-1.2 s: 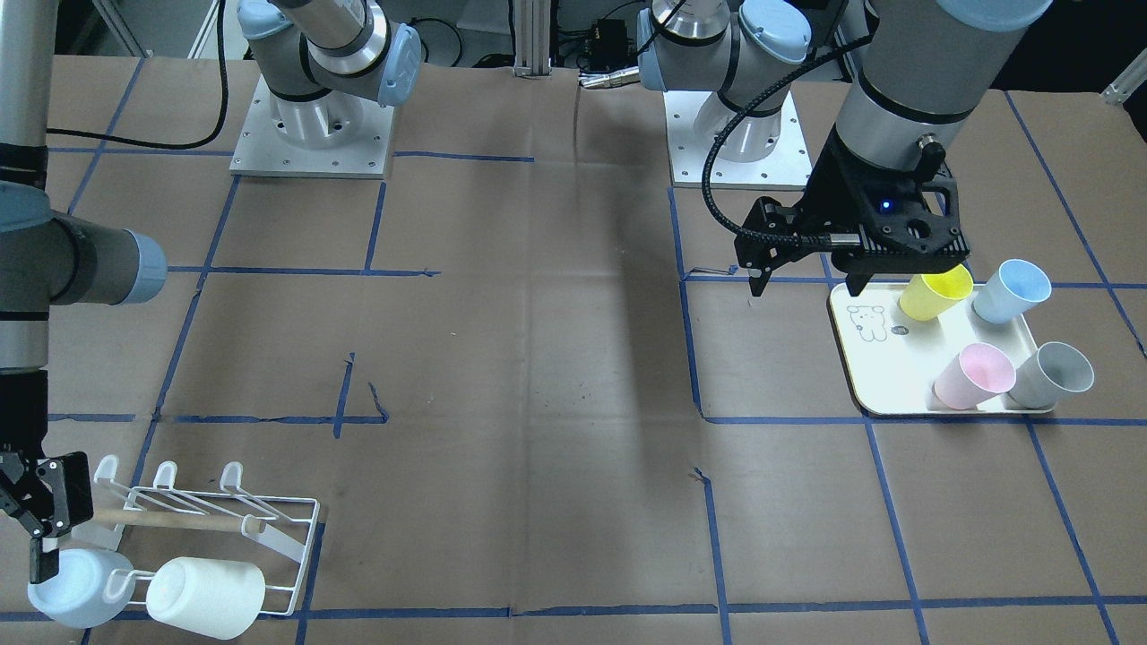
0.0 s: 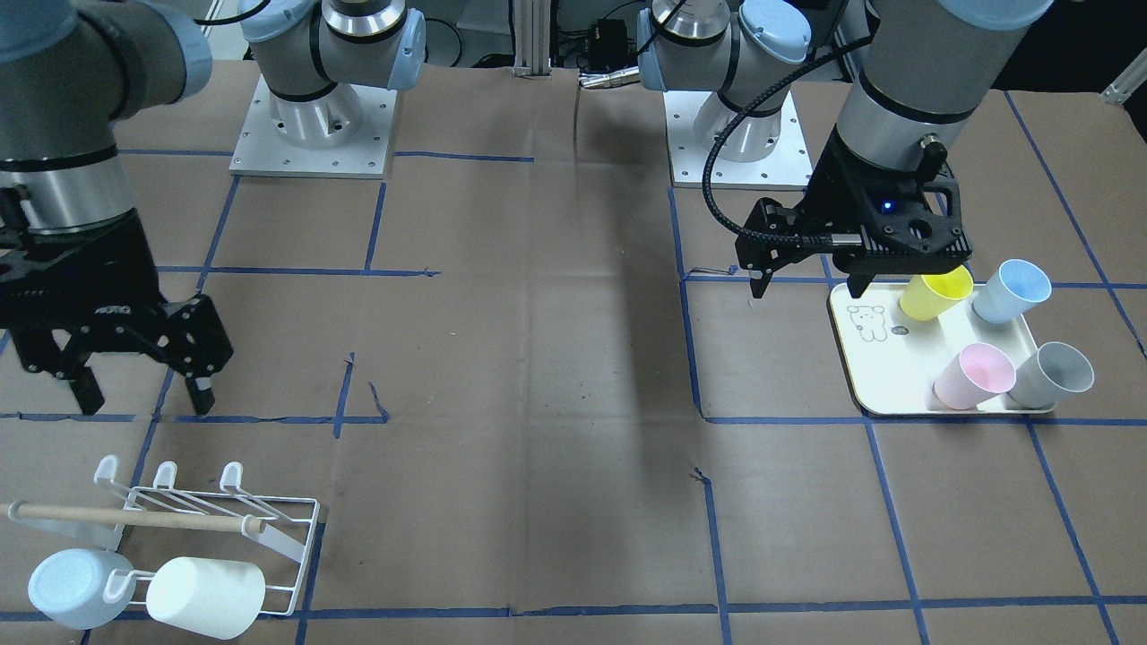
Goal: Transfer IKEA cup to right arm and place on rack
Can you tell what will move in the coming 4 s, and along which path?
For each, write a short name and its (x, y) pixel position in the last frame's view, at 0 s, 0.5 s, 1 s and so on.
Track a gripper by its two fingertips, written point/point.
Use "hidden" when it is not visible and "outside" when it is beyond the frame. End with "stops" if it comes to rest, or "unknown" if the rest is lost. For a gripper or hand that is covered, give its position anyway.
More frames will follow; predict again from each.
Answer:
robot's right gripper: (202, 410)/(100, 410) (316, 289)/(225, 285) (332, 219)/(246, 210) (331, 181)/(245, 172) (330, 190)/(243, 182) (326, 205)/(236, 196) stops

